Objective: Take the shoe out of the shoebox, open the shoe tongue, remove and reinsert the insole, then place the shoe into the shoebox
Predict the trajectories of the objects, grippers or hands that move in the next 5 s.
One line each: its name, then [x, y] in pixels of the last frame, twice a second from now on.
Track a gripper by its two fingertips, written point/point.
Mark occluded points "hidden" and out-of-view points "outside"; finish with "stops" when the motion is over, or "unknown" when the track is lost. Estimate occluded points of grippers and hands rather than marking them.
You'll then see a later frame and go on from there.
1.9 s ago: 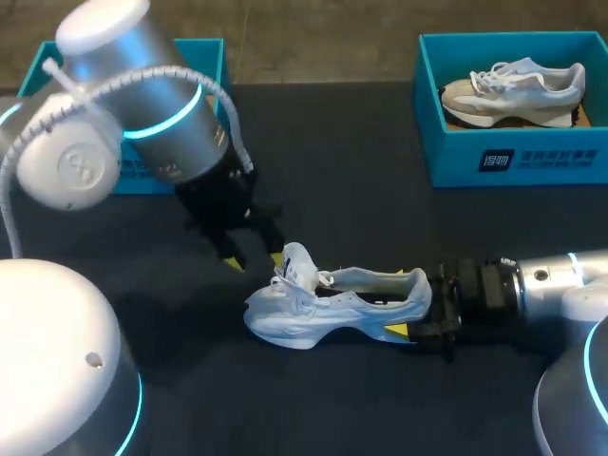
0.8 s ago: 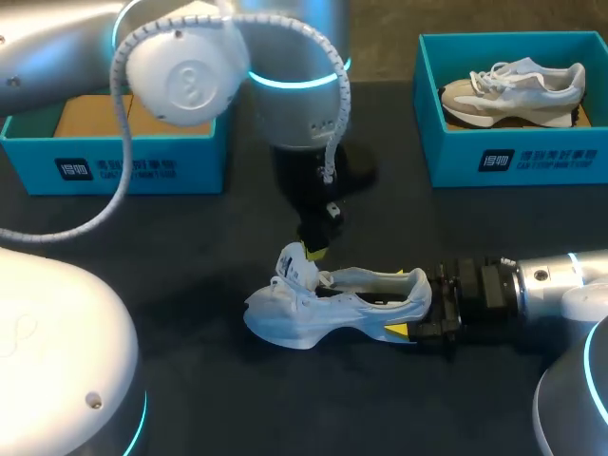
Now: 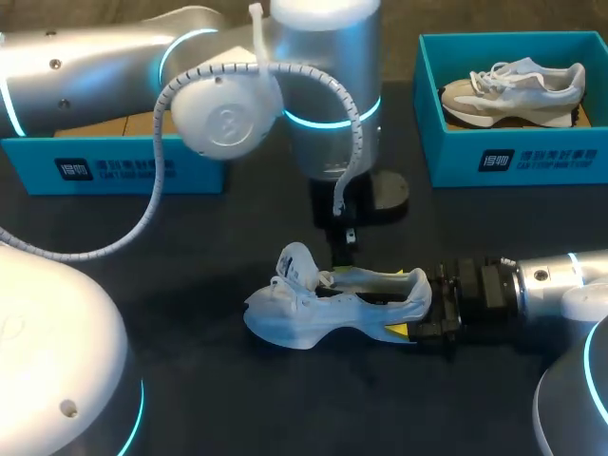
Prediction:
robot's left gripper: [343, 269]/[343, 270] [342, 270]/[342, 271] [352, 287]/[352, 287] [348, 308]/[348, 309] [345, 316]/[344, 322] [344, 312]/[344, 326] [344, 306]/[345, 322] [346, 303]/[346, 306] [345, 299]/[345, 300] [339, 290]/[339, 291] [339, 288]/[339, 289]

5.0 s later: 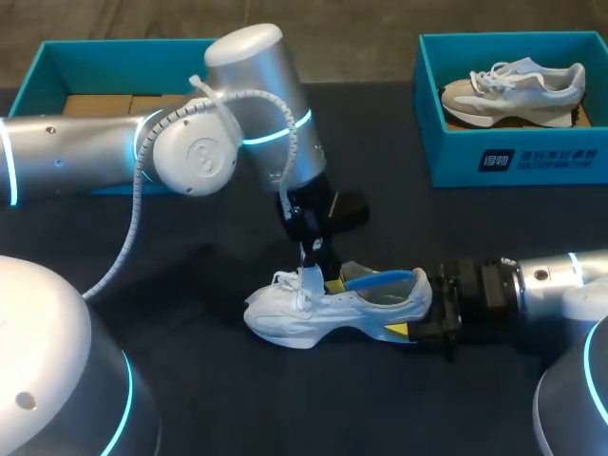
robot's left gripper: [339, 288]/[339, 289] [347, 280]/[345, 292] [353, 263]/[352, 283] [359, 270]/[359, 290] [356, 272]/[356, 289] [364, 275]/[365, 298] [373, 279]/[375, 303] [382, 282]/[384, 295] [389, 275]/[389, 277] [394, 265]/[395, 270] [390, 273]/[394, 293]

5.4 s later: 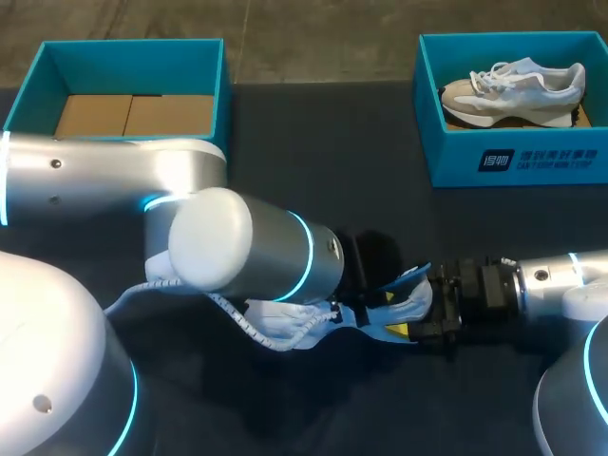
blue insole: [347, 294] [348, 294] [348, 290] [360, 281] [379, 270] [390, 248] [393, 233] [380, 200] [375, 195] [357, 188] [341, 182]
robot's left gripper: [381, 274]/[387, 293] [385, 278]/[389, 293] [384, 282]/[385, 285] [398, 268]/[399, 271] [416, 258]/[417, 261] [429, 234]/[430, 236] [425, 219]/[425, 222] [407, 184]/[407, 187] [407, 171]/[408, 174] [373, 151]/[373, 154] [360, 150]/[360, 153]

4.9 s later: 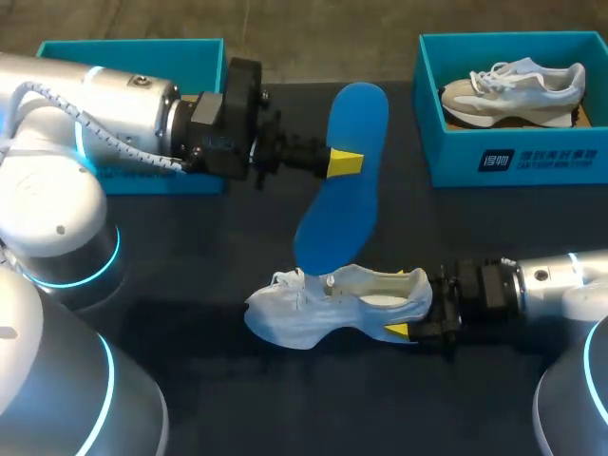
blue insole: [343, 182] [333, 179] [322, 176] [312, 173] [309, 169] [307, 164] [297, 164] [291, 164] stops
robot's left gripper: [362, 159]/[362, 161] [339, 135]/[338, 137] [321, 137]/[321, 138] [322, 134]/[322, 135] [323, 133]/[322, 134] [317, 125]/[317, 126] [305, 124]/[304, 125] [300, 127]/[299, 128] stops
robot's right gripper: [385, 327]/[384, 289] [385, 327]/[384, 289] [385, 327]/[384, 289] [385, 327]/[384, 289] [387, 325]/[386, 287] [388, 326]/[386, 288] [390, 329]/[387, 284] [401, 325]/[397, 279] [412, 319]/[407, 273] [415, 312]/[410, 265] [414, 310]/[409, 263]

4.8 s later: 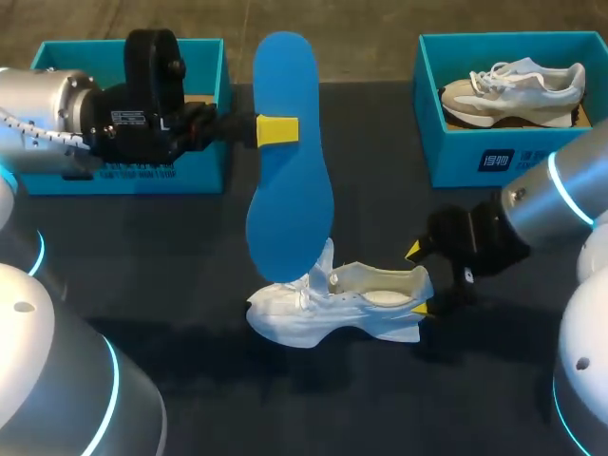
white sneaker: [339, 304] [339, 304] [339, 304] [339, 304] [339, 304] [339, 304] [339, 304] [339, 304] [340, 302] [346, 295] [357, 290]
robot's right gripper: [416, 311]/[411, 263] [412, 311]/[407, 265] [409, 316]/[406, 270] [406, 314]/[403, 268] [390, 292]/[387, 245] [375, 288]/[372, 242] [371, 297]/[368, 260] [365, 296]/[362, 269] [363, 285]/[363, 283] [369, 275]/[369, 273] [383, 273]/[383, 271]

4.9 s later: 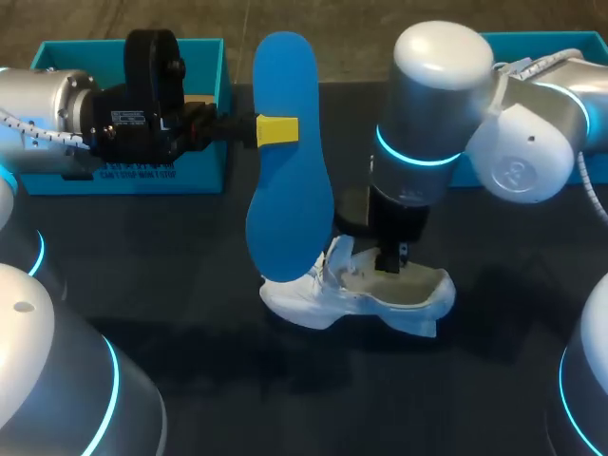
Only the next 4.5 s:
white sneaker: [356, 290] [358, 290] [363, 283] [369, 276] [365, 284] [362, 293] [359, 299] stops
robot's right gripper: [381, 273]/[381, 271] [384, 273]/[384, 272] [391, 278]/[391, 277] [395, 282]/[396, 281] [388, 297]/[390, 297] [383, 304]/[384, 305] [379, 311]/[381, 311] [379, 316]/[380, 316] [368, 313]/[386, 314] [358, 296]/[400, 302]

